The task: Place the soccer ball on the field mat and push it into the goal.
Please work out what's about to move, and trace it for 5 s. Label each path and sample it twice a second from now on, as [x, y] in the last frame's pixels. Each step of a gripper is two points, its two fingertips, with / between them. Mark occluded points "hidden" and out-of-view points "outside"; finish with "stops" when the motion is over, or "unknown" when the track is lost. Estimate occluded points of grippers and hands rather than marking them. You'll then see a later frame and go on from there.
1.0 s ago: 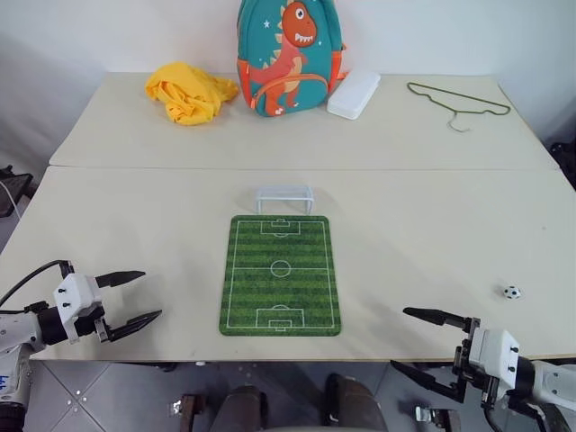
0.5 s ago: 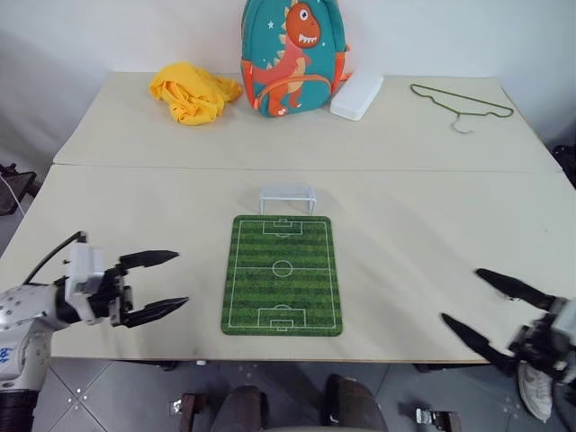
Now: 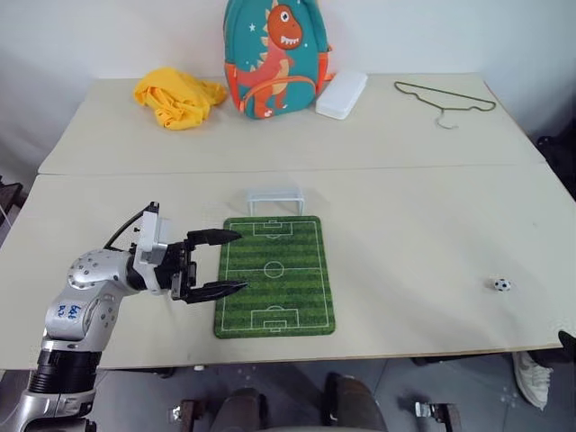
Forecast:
small black and white soccer ball: [502, 285] [512, 293] [506, 287] [447, 269] [303, 295] [284, 312] [277, 316] stops
left gripper: [242, 236]/[248, 283] [251, 227]/[257, 275] [249, 222]/[257, 271] [230, 231]/[239, 279] [198, 269]/[208, 313] [200, 276]/[209, 321] [201, 276]/[210, 321] [201, 278]/[210, 323] [200, 280]/[209, 326] [198, 288]/[203, 338] [197, 295]/[197, 350]
right gripper: [574, 293]/[558, 332] [545, 277]/[508, 289] [514, 279]/[489, 288] [443, 260]/[434, 272] [294, 289]/[296, 305] [276, 305]/[277, 322] [269, 309]/[271, 326] [265, 305]/[267, 328] [263, 298]/[266, 328] [271, 320]/[273, 339] [279, 342]/[279, 351]

